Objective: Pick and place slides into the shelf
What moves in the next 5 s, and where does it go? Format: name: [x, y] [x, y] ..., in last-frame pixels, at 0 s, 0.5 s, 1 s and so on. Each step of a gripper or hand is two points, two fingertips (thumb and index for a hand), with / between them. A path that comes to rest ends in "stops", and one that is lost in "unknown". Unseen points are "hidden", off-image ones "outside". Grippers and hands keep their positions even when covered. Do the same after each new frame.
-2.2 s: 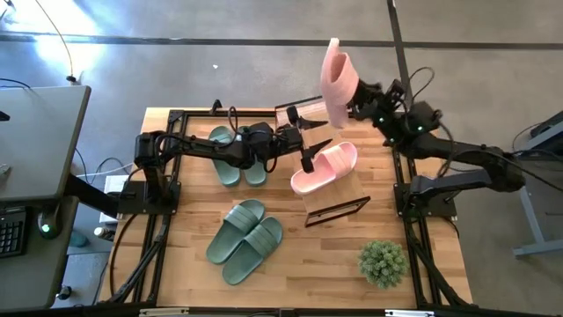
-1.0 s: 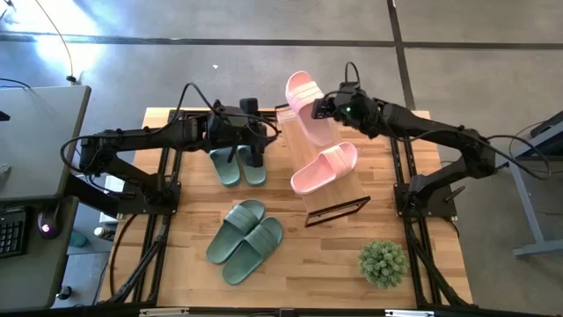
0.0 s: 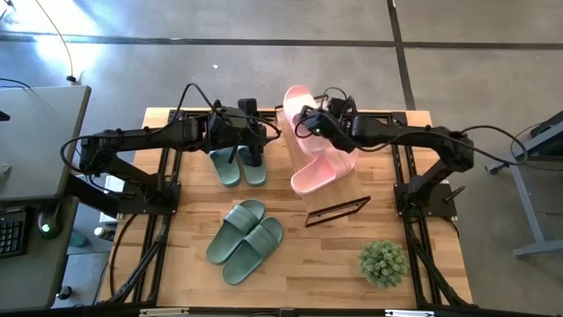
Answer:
pink slide sandal: [304, 121] [301, 120] [300, 120] [299, 121] [299, 121] [299, 121] [299, 120] [299, 122] [296, 133] [299, 134] [306, 138]
human hand: outside outside outside outside outside [237, 310]/[242, 313] [242, 308]/[247, 313] outside outside [241, 290]/[254, 294] [251, 288]/[264, 291]
robot's left gripper: [273, 121]/[274, 136] [274, 122]/[274, 137] [275, 127]/[277, 141] [286, 120]/[287, 133] [289, 111]/[290, 123] [295, 107]/[296, 119] [295, 110]/[295, 113] [297, 109]/[297, 109] [294, 116]/[294, 116] [304, 124]/[304, 124] [310, 128]/[310, 128]
robot's right gripper: [319, 110]/[319, 110] [316, 109]/[316, 109] [310, 113]/[314, 114] [306, 116]/[313, 116] [309, 113]/[316, 112] [315, 112]/[323, 109] [317, 115]/[324, 111] [327, 108]/[334, 104] [352, 141]/[354, 138] [366, 150]/[366, 150] [366, 161]/[366, 161]

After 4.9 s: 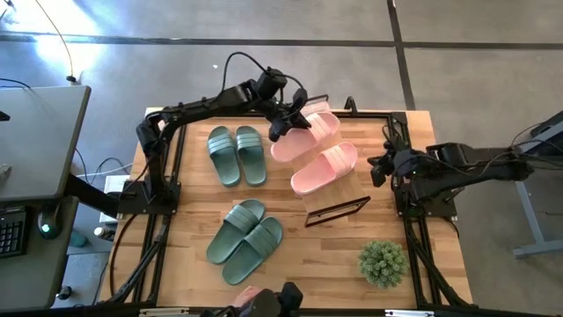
human hand: [250, 287]/[263, 291] [256, 291]/[268, 294] [255, 294]/[267, 297] [254, 296]/[266, 300] [251, 300]/[264, 303] [246, 309]/[259, 313] outside outside outside outside outside
robot's left gripper: [310, 128]/[310, 128] [313, 132]/[313, 133] [315, 138]/[315, 138] [311, 142]/[310, 142] [315, 134]/[311, 138] [312, 134]/[305, 141] [329, 166]/[323, 168] [331, 168]/[324, 170] [335, 169]/[331, 170] [331, 169]/[331, 169] [331, 166]/[331, 166]
robot's right gripper: [368, 159]/[368, 159] [363, 158]/[363, 158] [356, 159]/[356, 159] [358, 159]/[358, 159] [358, 159]/[358, 159] [360, 157]/[360, 157] [366, 154]/[366, 154] stops

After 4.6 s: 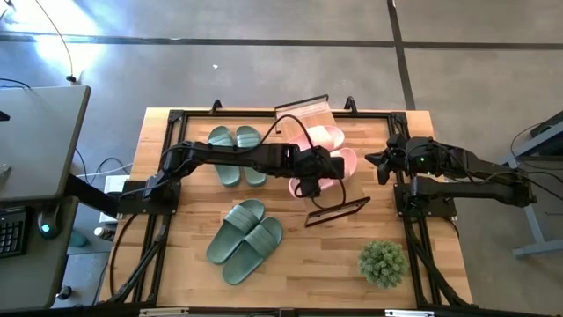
robot's left gripper: [331, 168]/[330, 168] [332, 166]/[331, 165] [332, 164]/[332, 164] [336, 164]/[330, 163] [336, 165]/[326, 164] [316, 148]/[307, 149] [322, 140]/[314, 142] [322, 142]/[316, 143] [321, 138]/[320, 138] [326, 140]/[326, 140] [327, 140]/[325, 141]

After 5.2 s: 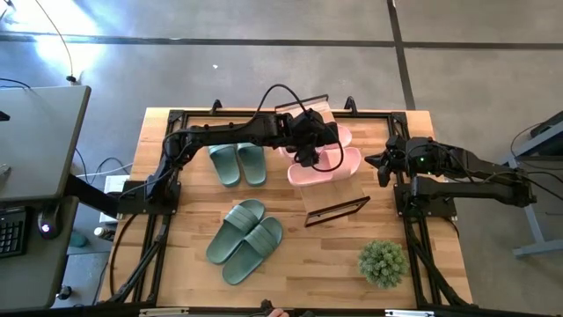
human hand: [277, 309]/[287, 313] [277, 309]/[286, 314] [276, 310]/[286, 314] [275, 310]/[285, 314] [268, 314]/[274, 315] outside outside outside outside outside outside
robot's left gripper: [326, 140]/[325, 140] [326, 141]/[325, 142] [328, 142]/[324, 142] [329, 136]/[320, 138] [324, 137]/[315, 140] [318, 127]/[310, 132] [286, 116]/[281, 125] [275, 135]/[272, 145] [276, 162]/[274, 167] [255, 154]/[255, 154] [234, 150]/[234, 152]

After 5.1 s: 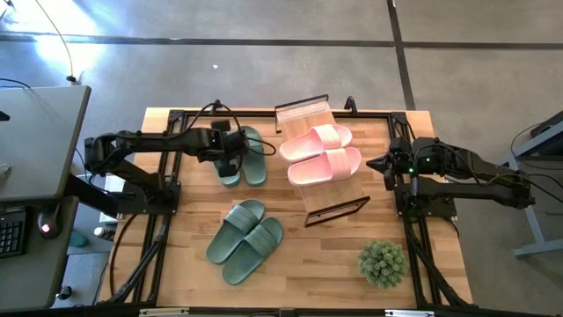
teal slide sandal: [224, 156] [224, 156] [223, 155] [221, 153] [221, 152] [227, 153] [234, 160] [232, 160] [233, 156] [242, 160] [247, 160]
teal slide sandal: [251, 156] [251, 156] [251, 156] [251, 156] [251, 156] [256, 160] [263, 166] [263, 166] [264, 166] [270, 169] [276, 174]
robot's left gripper: [231, 146]/[231, 147] [225, 144]/[225, 153] [222, 146]/[222, 155] [223, 141]/[224, 148] [221, 141]/[221, 142] [240, 147]/[240, 147] [241, 152]/[241, 152] [236, 150]/[236, 150] [238, 145]/[238, 145] [249, 151]/[249, 151] [253, 154]/[253, 154]

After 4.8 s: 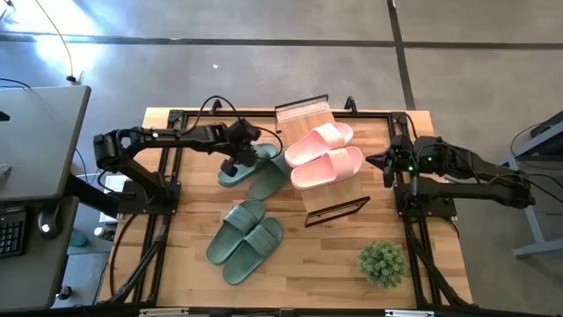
teal slide sandal: [247, 164] [246, 155] [246, 156] [252, 155] [252, 154] [252, 154] [252, 154] [255, 152] [263, 148] stops
robot's left gripper: [254, 156]/[254, 156] [255, 147]/[255, 147] [256, 149]/[256, 149] [257, 146]/[253, 150] [251, 139]/[248, 146] [232, 164]/[232, 166] [225, 177]/[225, 178] [228, 174]/[228, 174] [240, 165]/[241, 165] [243, 168]/[243, 168] [234, 165]/[234, 165]

